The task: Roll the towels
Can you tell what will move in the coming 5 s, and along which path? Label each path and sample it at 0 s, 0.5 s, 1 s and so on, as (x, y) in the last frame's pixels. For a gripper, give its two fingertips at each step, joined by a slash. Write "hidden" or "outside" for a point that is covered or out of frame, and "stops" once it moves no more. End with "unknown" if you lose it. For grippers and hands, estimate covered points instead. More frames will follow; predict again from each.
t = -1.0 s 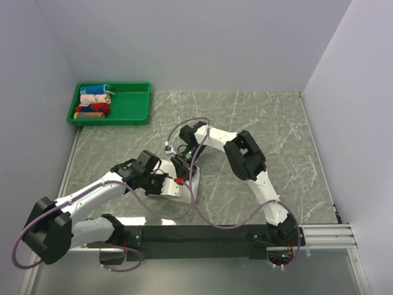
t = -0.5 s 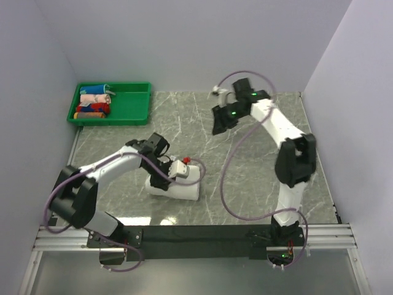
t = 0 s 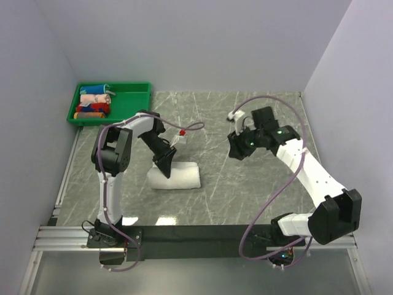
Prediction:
white rolled towel: (174, 175) (175, 175) (175, 174) (172, 171) (171, 169) (171, 175) (171, 181) (169, 185) (167, 190) (167, 190) (168, 185)
robot's left gripper: (169, 176)/(170, 177) (170, 175)/(171, 176) (169, 175)/(171, 175) (160, 157)/(163, 158) (136, 139)/(145, 155) (168, 167)/(168, 189) (172, 170)/(170, 191) (165, 173)/(165, 194) (161, 179)/(160, 200) (162, 184)/(161, 197) (163, 183)/(163, 196)
robot's right gripper: (229, 155)/(235, 150) (188, 178)/(191, 165) (179, 177)/(180, 176) (178, 172)/(178, 171) (178, 168)/(179, 167) (178, 172)/(179, 172) (178, 177)/(179, 177) (176, 182)/(177, 182) (174, 187)/(175, 187) (174, 187)/(176, 187) (192, 167)/(201, 166)

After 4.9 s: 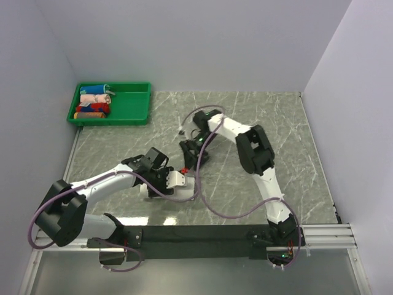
white rolled towel: (168, 187) (167, 170) (150, 143) (131, 98) (125, 93) (130, 96) (134, 96) stops
robot's left gripper: (163, 183)/(162, 196) (160, 173)/(166, 180) (145, 151)/(155, 152) (129, 111)/(140, 111) (118, 98)/(128, 95) (123, 103)/(132, 99) (132, 106)/(141, 103) (132, 106)/(141, 103) (131, 106)/(143, 101) (128, 102)/(144, 96) (118, 75)/(137, 72)
robot's right gripper: (186, 171)/(195, 170) (226, 152)/(237, 153) (229, 158)/(239, 160) (229, 161)/(240, 163) (229, 164)/(240, 166) (230, 165)/(240, 166) (230, 165)/(240, 166) (230, 165)/(240, 166) (228, 165)/(239, 167) (228, 165)/(239, 167) (234, 157)/(245, 158)

